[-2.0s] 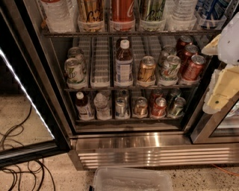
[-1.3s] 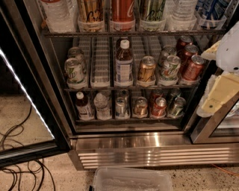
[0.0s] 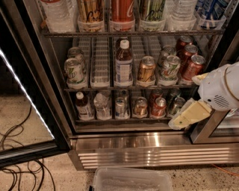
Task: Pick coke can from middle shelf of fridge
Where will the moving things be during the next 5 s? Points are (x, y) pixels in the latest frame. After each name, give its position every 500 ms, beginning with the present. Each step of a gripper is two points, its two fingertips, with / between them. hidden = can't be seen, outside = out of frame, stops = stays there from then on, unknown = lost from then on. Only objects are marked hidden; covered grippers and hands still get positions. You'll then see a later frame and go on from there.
robot gripper with yellow fingers: (171, 126)/(193, 79) (161, 125)/(186, 84) (152, 127)/(183, 93) (153, 121)/(191, 91) (153, 118)/(191, 89) (153, 113)/(192, 86) (158, 106)/(197, 82) (159, 103)/(197, 81) (162, 98)/(198, 79) (166, 94)/(200, 77) (170, 91)/(203, 76)

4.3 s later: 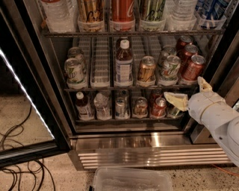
robot gripper with yellow fingers: (165, 94)/(199, 78) (169, 92)/(202, 76) (173, 90)/(205, 75) (176, 87)/(207, 74) (178, 84)/(206, 73) (180, 81)/(205, 71) (180, 79)/(204, 71) (178, 78)/(203, 70) (178, 76)/(203, 68) (177, 74)/(202, 67) (180, 73)/(204, 66)

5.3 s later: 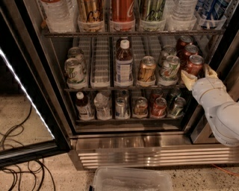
red coke can: (192, 68) (192, 68) (192, 68) (191, 67) (190, 67) (194, 65) (198, 64) (201, 64) (196, 69) (191, 72) (180, 80)
red coke can: (187, 59) (187, 59) (187, 59) (187, 59) (187, 59) (189, 62) (191, 65) (193, 68) hidden hidden (193, 68)
red coke can: (182, 48) (182, 48) (182, 48) (182, 48) (182, 48) (184, 52) (186, 56) (187, 59) stops
robot gripper with yellow fingers: (182, 71)/(205, 65) (181, 71)/(205, 65) (181, 70)/(204, 64) (181, 70)/(203, 64) (180, 69)/(202, 63) (184, 67)/(206, 60) (188, 65)/(211, 57) (191, 66)/(214, 57) (188, 70)/(209, 61) (183, 74)/(204, 64) (172, 82)/(193, 71)

